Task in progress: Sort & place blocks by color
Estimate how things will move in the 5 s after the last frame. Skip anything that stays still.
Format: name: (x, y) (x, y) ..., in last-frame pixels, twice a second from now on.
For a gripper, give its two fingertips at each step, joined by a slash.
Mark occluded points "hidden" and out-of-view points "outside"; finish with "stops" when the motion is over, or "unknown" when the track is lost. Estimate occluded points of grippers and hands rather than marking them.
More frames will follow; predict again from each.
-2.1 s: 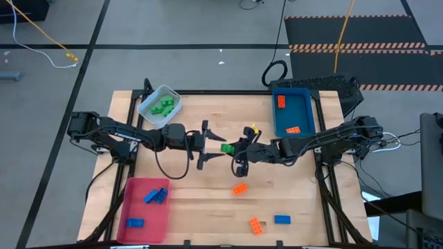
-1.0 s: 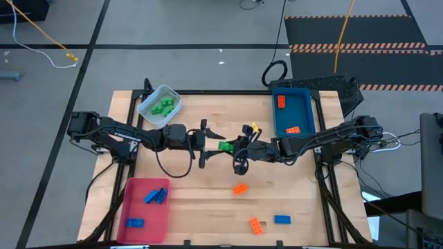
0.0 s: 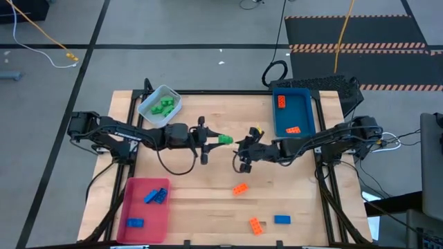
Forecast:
green block: (226, 140) hidden hidden hidden hidden hidden hidden (158, 115) stops
robot's left gripper: (225, 137)/(225, 143) (210, 114)/(213, 119) (178, 99)/(183, 101) (161, 103)/(166, 105) (155, 105)/(167, 109) (194, 106)/(201, 115) (221, 122)/(223, 132) (227, 137)/(226, 148) (224, 148)/(221, 159) (216, 146)/(213, 157) (216, 146)/(213, 157)
robot's right gripper: (233, 149)/(235, 142) (245, 141)/(248, 134) (252, 143)/(255, 136) (253, 144)/(255, 137) (253, 144)/(255, 136) (253, 146)/(255, 139) (248, 159)/(248, 149) (241, 185)/(240, 173) (244, 197)/(240, 185) (242, 192)/(239, 182) (239, 193)/(238, 183)

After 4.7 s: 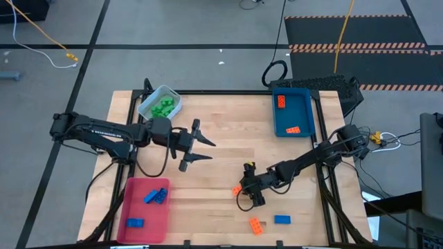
orange block: (240, 189) (240, 187) hidden hidden hidden (282, 122) stops
robot's left gripper: (216, 146)/(213, 158) (216, 145)/(213, 157) (217, 143)/(215, 155) (217, 141)/(216, 153) (217, 141)/(216, 153) (216, 143)/(215, 154) (216, 142)/(215, 153) (217, 135)/(217, 146) (217, 140)/(216, 151) (217, 139)/(216, 151) (215, 145)/(213, 156)
robot's right gripper: (241, 193)/(239, 182) (239, 191)/(238, 183) (240, 167)/(240, 161) (269, 124)/(272, 119) (283, 116)/(288, 112) (285, 117)/(294, 111) (268, 135)/(272, 126) (263, 171)/(266, 163) (257, 208)/(261, 203) (242, 226)/(246, 218) (247, 233)/(254, 226)

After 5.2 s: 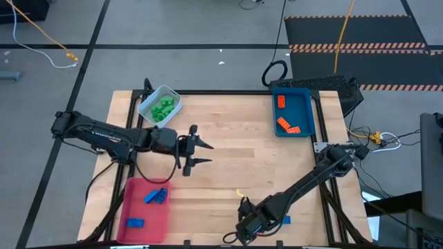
robot's left gripper: (214, 149)/(212, 160) (212, 156)/(210, 167) (210, 160)/(208, 171) (209, 159)/(208, 170) (209, 159)/(208, 170) (209, 160)/(207, 171) (209, 160)/(207, 171) (209, 160)/(207, 171) (209, 160)/(207, 171) (209, 162)/(207, 173) (212, 164)/(211, 176)
robot's right gripper: (249, 236)/(256, 229) (253, 228)/(262, 222) (254, 228)/(262, 222) (253, 230)/(260, 223) (258, 231)/(265, 224) (260, 229)/(265, 224) (257, 219)/(262, 215) (260, 169)/(264, 165) (266, 131)/(270, 126) (279, 110)/(284, 107) (292, 109)/(298, 106)

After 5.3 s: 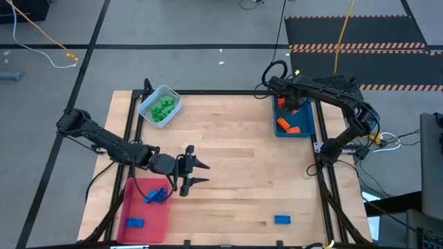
blue block: (282, 219) (282, 219) (282, 219) (282, 219) (282, 219) (282, 219) (282, 219) (282, 219) (282, 219) (277, 215) (253, 192)
robot's left gripper: (210, 168)/(209, 180) (210, 170)/(208, 181) (209, 169)/(208, 180) (210, 168)/(208, 180) (209, 166)/(208, 177) (211, 160)/(210, 170) (216, 145)/(217, 156) (216, 140)/(218, 150) (218, 149)/(218, 159) (217, 151)/(216, 161) (218, 143)/(218, 154)
robot's right gripper: (293, 110)/(300, 106) (287, 108)/(297, 101) (268, 111)/(277, 105) (264, 122)/(272, 114) (263, 160)/(268, 151) (264, 202)/(265, 191) (275, 218)/(274, 204) (289, 222)/(289, 207) (286, 225)/(285, 211) (283, 222)/(283, 214) (256, 190)/(256, 184)

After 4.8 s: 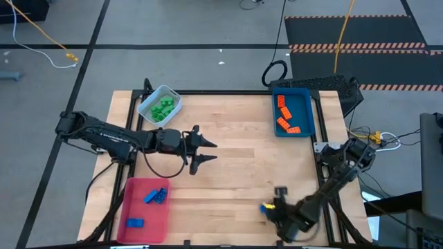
blue block: (268, 209) (232, 167) (225, 160) (219, 154) (218, 150) (217, 150) (217, 149) (217, 148) (217, 148) (212, 154) (199, 172)
robot's left gripper: (217, 147)/(217, 158) (218, 146)/(217, 157) (215, 148)/(214, 159) (214, 150)/(213, 162) (215, 143)/(215, 160) (215, 142)/(215, 156) (214, 143)/(215, 154) (214, 144)/(215, 153) (215, 144)/(215, 153) (212, 147)/(212, 155) (196, 166)/(195, 174)
robot's right gripper: (272, 211)/(271, 205) (234, 168)/(235, 162) (222, 158)/(222, 151) (219, 152)/(219, 146) (219, 150)/(219, 144) (218, 150)/(219, 144) (218, 148)/(219, 142) (218, 149)/(219, 142) (218, 150)/(219, 138) (224, 149)/(225, 136) (231, 148)/(234, 137)

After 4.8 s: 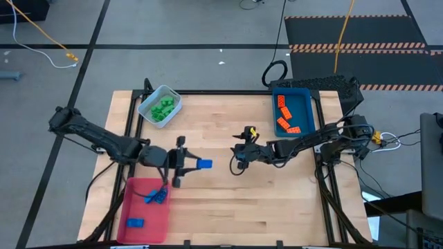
blue block: (204, 164) (190, 183) (175, 192) (160, 201) (148, 207) stops
robot's left gripper: (203, 159)/(202, 167) (188, 178)/(187, 186) (159, 204)/(158, 210) (142, 211)/(144, 217) (147, 207)/(148, 218) (171, 190)/(171, 199) (192, 164)/(192, 167) (201, 149)/(201, 149) (203, 147)/(203, 147) (204, 142)/(204, 142) (193, 141)/(193, 141)
robot's right gripper: (230, 147)/(232, 136) (231, 152)/(234, 141) (231, 159)/(233, 148) (233, 162)/(235, 150) (234, 163)/(236, 151) (233, 160)/(235, 149) (235, 158)/(238, 146) (244, 153)/(246, 144) (245, 151)/(245, 151) (253, 145)/(253, 145) (266, 145)/(266, 145)

